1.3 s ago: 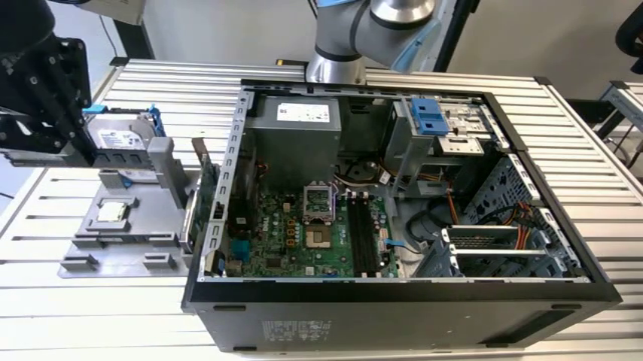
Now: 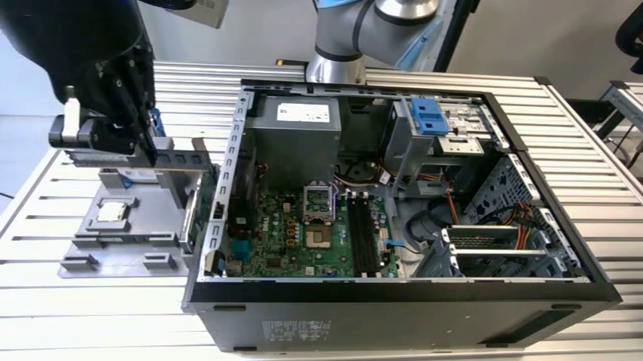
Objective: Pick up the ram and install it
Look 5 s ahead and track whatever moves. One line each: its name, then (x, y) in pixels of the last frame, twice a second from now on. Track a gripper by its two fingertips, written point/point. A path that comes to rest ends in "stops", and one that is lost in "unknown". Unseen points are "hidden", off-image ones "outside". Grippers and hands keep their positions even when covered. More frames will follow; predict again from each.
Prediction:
blue RAM stick: (140, 159) (162, 159) (185, 159) (203, 159) (221, 159) (240, 159) (259, 159) (282, 159) (304, 159) (328, 160) (352, 161)
gripper: (142, 159)/(142, 159) (166, 160)/(166, 160) (190, 160)/(190, 160) (212, 160)/(212, 160) (230, 161)/(230, 161) (247, 161)/(247, 161) (265, 161)/(265, 161) (287, 161)/(287, 161) (309, 162)/(309, 162) (330, 162)/(330, 162) (352, 162)/(352, 162)

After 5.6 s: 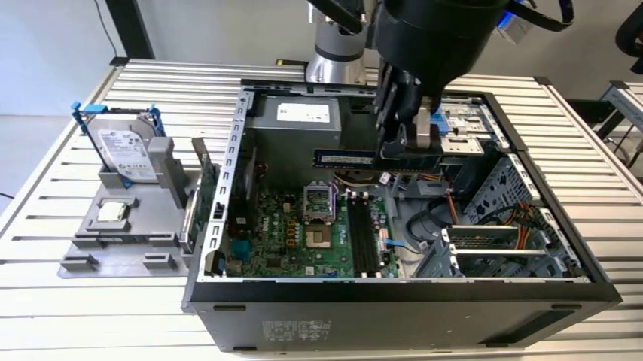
blue RAM stick: (380, 161) (398, 161) (414, 161) (415, 161) (413, 157) (408, 144) (404, 133) (401, 125) stops
gripper: (378, 162)/(378, 162) (398, 163)/(398, 163) (412, 163)/(412, 163) (415, 163)/(415, 163) (414, 162)/(414, 162) (410, 148)/(410, 148) (405, 134)/(405, 134) (403, 127)/(403, 127) stops

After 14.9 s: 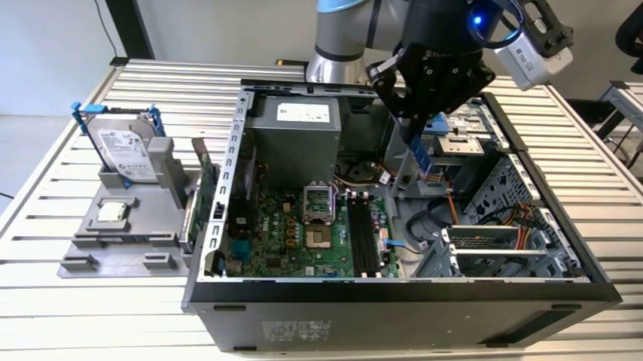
blue RAM stick: (411, 135) (410, 138) (409, 141) (408, 143) (407, 146) (406, 151) (404, 155) (403, 160) (401, 165) (399, 171) (397, 176)
gripper: (409, 136)/(409, 136) (408, 139)/(408, 139) (407, 142)/(407, 142) (406, 145)/(406, 145) (406, 148)/(406, 148) (404, 152)/(404, 152) (403, 155)/(403, 155) (402, 159)/(402, 159) (400, 164)/(400, 164) (398, 168)/(398, 168) (395, 172)/(395, 172)

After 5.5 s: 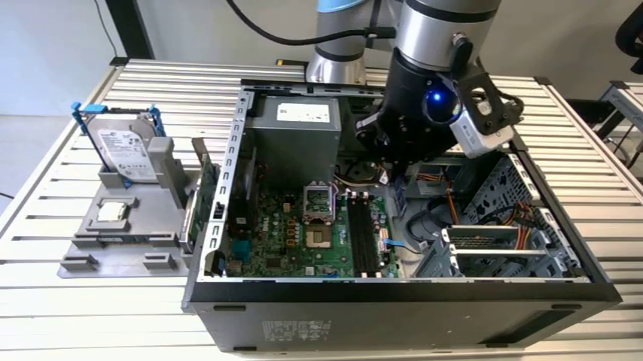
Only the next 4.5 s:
blue RAM stick: (396, 180) (394, 186) (392, 190) (391, 195) (390, 199) (388, 203) (387, 208) (386, 213) (384, 218) (383, 223)
gripper: (394, 177)/(394, 177) (393, 181)/(393, 181) (391, 185)/(391, 185) (390, 189)/(390, 189) (388, 193)/(388, 193) (387, 197)/(387, 197) (385, 201)/(385, 201) (384, 205)/(384, 205) (383, 212)/(383, 212) (382, 216)/(382, 216)

